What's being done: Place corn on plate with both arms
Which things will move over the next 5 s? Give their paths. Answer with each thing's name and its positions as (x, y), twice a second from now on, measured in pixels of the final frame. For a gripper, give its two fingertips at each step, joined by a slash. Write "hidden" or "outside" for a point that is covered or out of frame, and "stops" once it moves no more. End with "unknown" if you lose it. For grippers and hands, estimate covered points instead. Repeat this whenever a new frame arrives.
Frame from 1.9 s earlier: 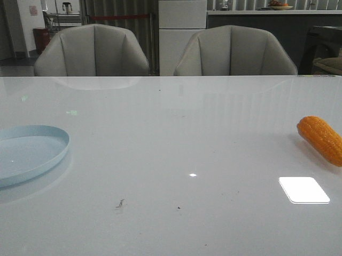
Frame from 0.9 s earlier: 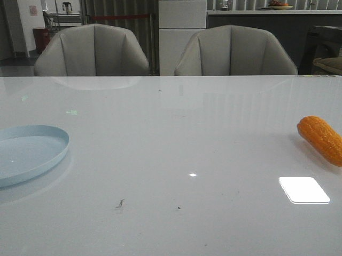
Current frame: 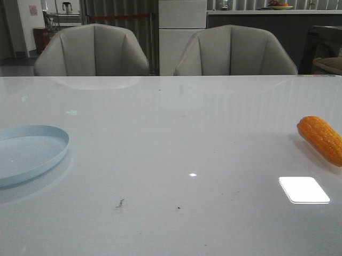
light blue plate: (10, 155) (10, 155) (10, 155) (9, 155) (9, 155) (9, 155) (56, 147) (111, 139) (167, 130) (170, 143) (165, 154)
robot's left gripper: outside outside outside outside outside outside outside (56, 68)/(62, 65) (130, 114)/(136, 112) (119, 152)/(125, 150) (112, 149)/(134, 145)

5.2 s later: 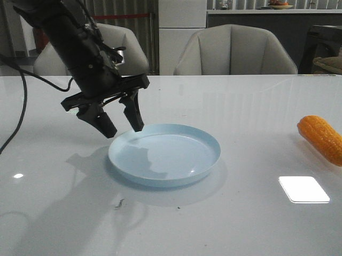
orange corn cob: (324, 141) (324, 141) (324, 141) (324, 141) (324, 141) (324, 141) (324, 141) (326, 141) (316, 121) (281, 85) (236, 109)
robot's left gripper: (119, 141)/(141, 136) (113, 100)/(133, 98) outside outside outside outside outside outside outside outside outside
robot's right gripper: outside outside outside outside outside (331, 109)/outside (321, 141)/outside (317, 147)/outside (319, 153)/outside (249, 77)/(271, 81) (153, 92)/(175, 96)

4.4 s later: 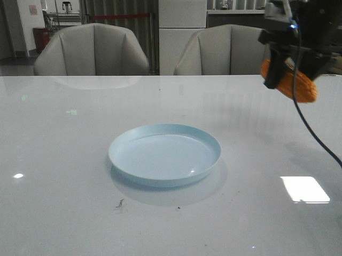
orange corn cob: (289, 81) (244, 105) (199, 129) (163, 148) stops
robot's right gripper: (270, 89)/(294, 93) (161, 76)/(183, 80) (148, 147)/(171, 148) (144, 141)/(173, 141) (170, 15)/(198, 24) outside outside outside outside outside outside

